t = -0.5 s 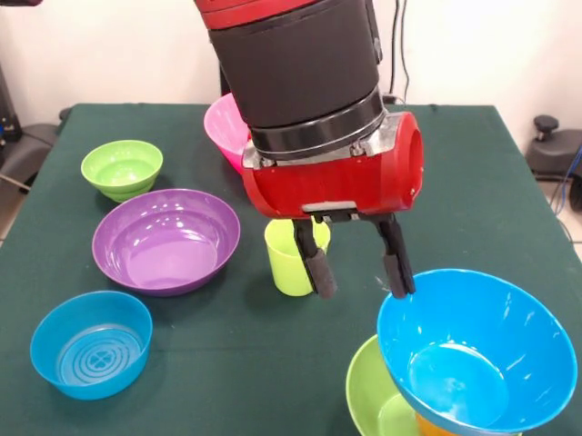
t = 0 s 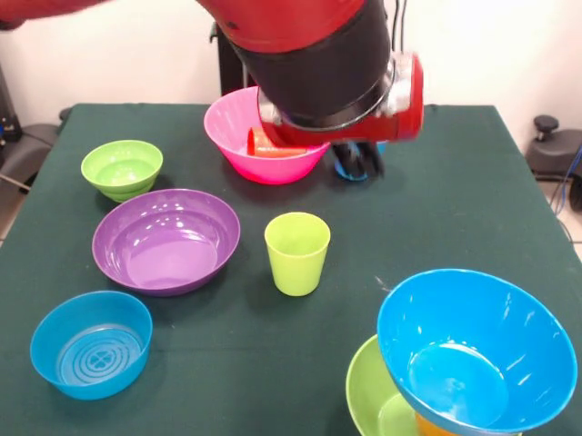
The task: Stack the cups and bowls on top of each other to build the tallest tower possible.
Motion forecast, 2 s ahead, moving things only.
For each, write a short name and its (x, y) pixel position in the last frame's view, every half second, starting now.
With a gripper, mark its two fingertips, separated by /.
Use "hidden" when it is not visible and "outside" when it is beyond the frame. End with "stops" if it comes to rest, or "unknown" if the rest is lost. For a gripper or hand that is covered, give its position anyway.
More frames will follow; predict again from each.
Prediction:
gripper: (372, 172)/(372, 172) (352, 157)/(352, 157) (349, 162)/(349, 162) (319, 47)/(319, 47) outside

